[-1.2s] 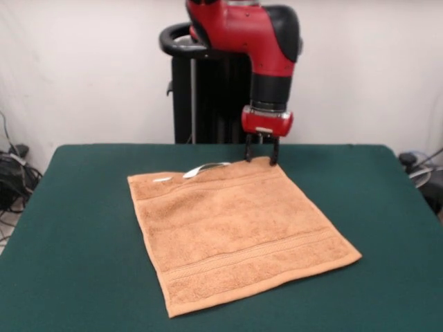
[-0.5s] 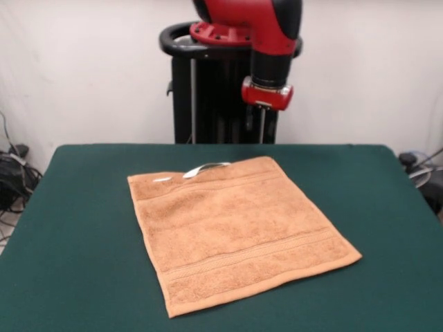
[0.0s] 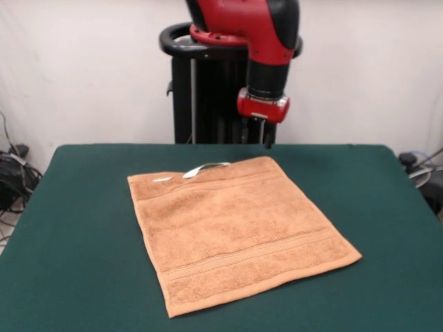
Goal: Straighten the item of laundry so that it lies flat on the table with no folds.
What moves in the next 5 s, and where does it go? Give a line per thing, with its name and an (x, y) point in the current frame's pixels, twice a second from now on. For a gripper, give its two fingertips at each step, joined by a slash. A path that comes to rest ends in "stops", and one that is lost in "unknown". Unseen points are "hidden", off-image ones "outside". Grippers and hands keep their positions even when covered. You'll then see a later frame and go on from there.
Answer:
gripper: (267, 144)/(250, 140) (262, 157)/(245, 153) (242, 159)/(225, 155) (223, 167)/(206, 162) (211, 182)/(194, 177) (211, 181)/(193, 178) (212, 179)/(193, 178) (211, 179)/(193, 177) (211, 180)/(193, 177) (209, 179)/(191, 175) (202, 173)/(184, 168)

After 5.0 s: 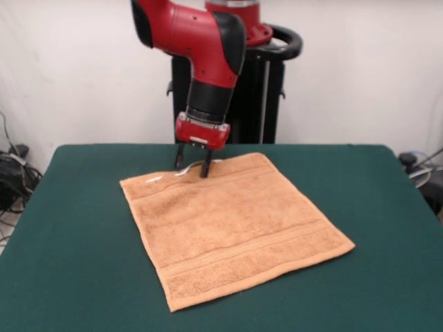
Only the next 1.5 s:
orange towel: (227, 225) (221, 213) (216, 208) (215, 211)
gripper: (202, 173)/(184, 168) (185, 134)/(168, 128) (182, 130)/(165, 123) (199, 144)/(179, 138)

